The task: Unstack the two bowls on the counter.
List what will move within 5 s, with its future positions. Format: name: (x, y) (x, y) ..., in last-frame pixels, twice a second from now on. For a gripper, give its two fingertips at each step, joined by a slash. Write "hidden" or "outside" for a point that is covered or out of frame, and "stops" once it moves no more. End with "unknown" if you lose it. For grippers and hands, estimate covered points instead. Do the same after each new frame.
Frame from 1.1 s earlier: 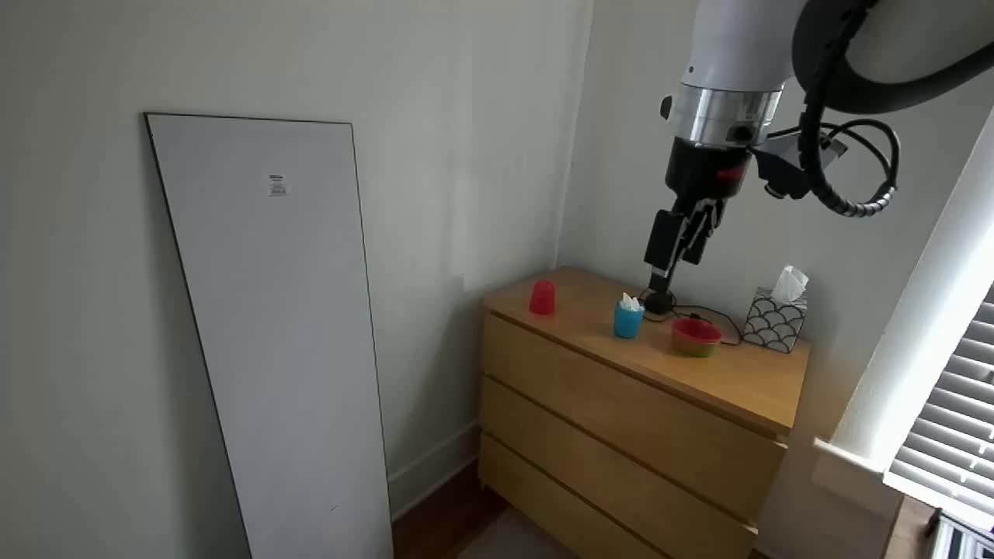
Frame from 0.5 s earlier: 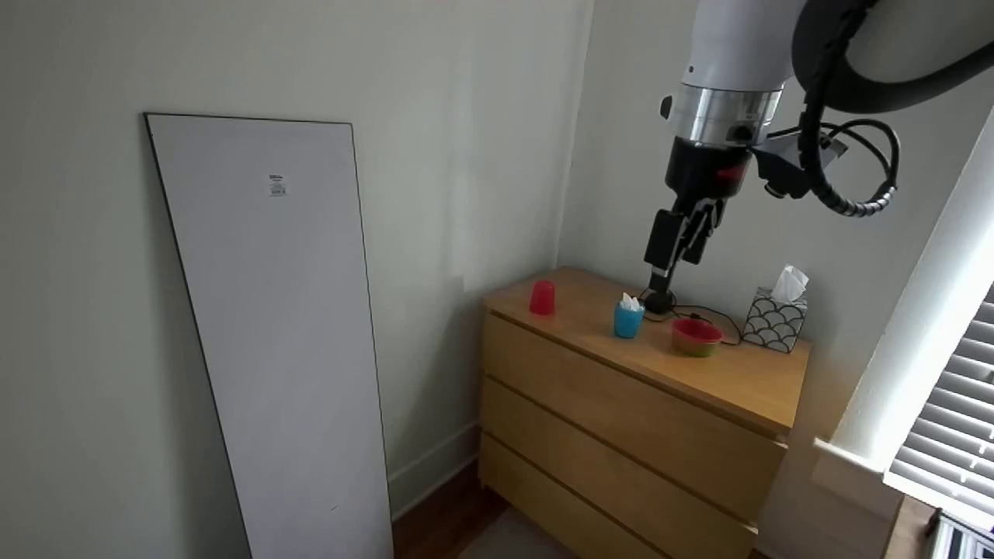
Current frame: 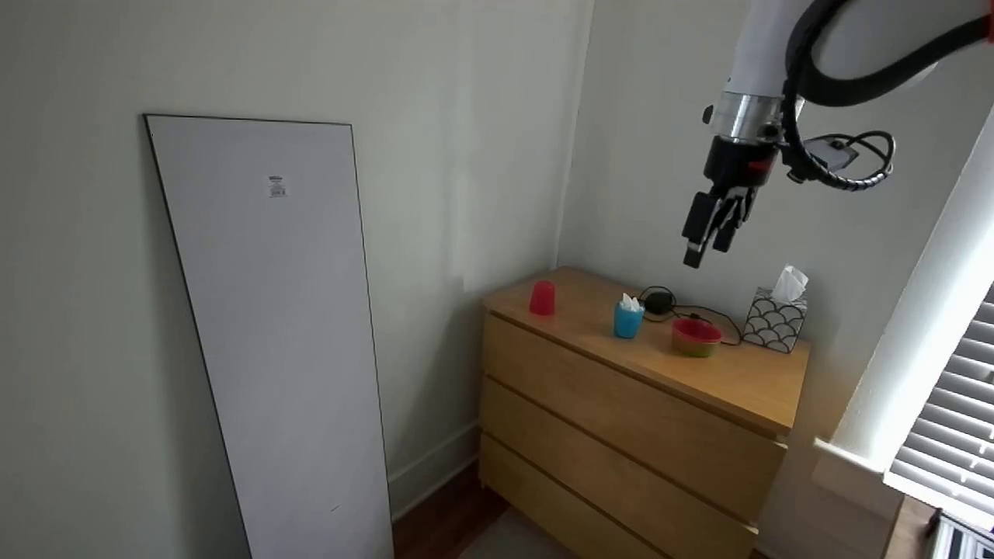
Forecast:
gripper: (719, 249)/(693, 264) (746, 264)/(725, 274) (780, 283)/(757, 291) (777, 286)/(753, 294) (755, 300)/(732, 311) (728, 308)/(707, 321) (714, 317)/(693, 330) (700, 329)/(688, 336) (696, 330)/(684, 337) stops

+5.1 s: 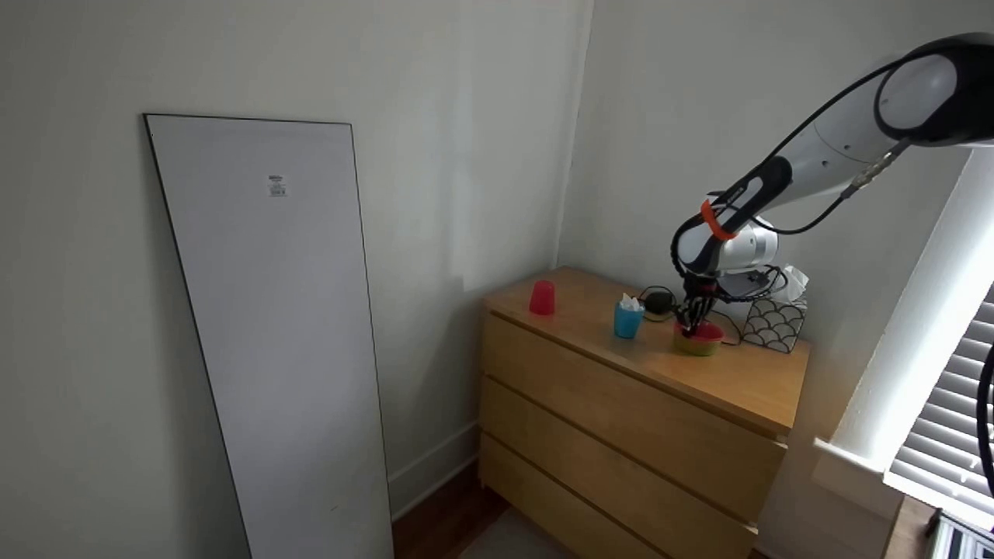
pink bowl: (697, 335) (700, 336) (700, 318) (702, 311) (702, 318) (691, 328) (680, 338) (671, 346) stops
gripper: (691, 334)/(687, 336) (688, 334)/(688, 334) (691, 316)/(691, 316) (696, 311)/(695, 312) (694, 316)/(694, 317) (680, 327)/(679, 328) (667, 336)/(667, 336) (668, 349)/(668, 349) (674, 334)/(669, 347) (717, 300)/(698, 311) (762, 267)/(731, 269)

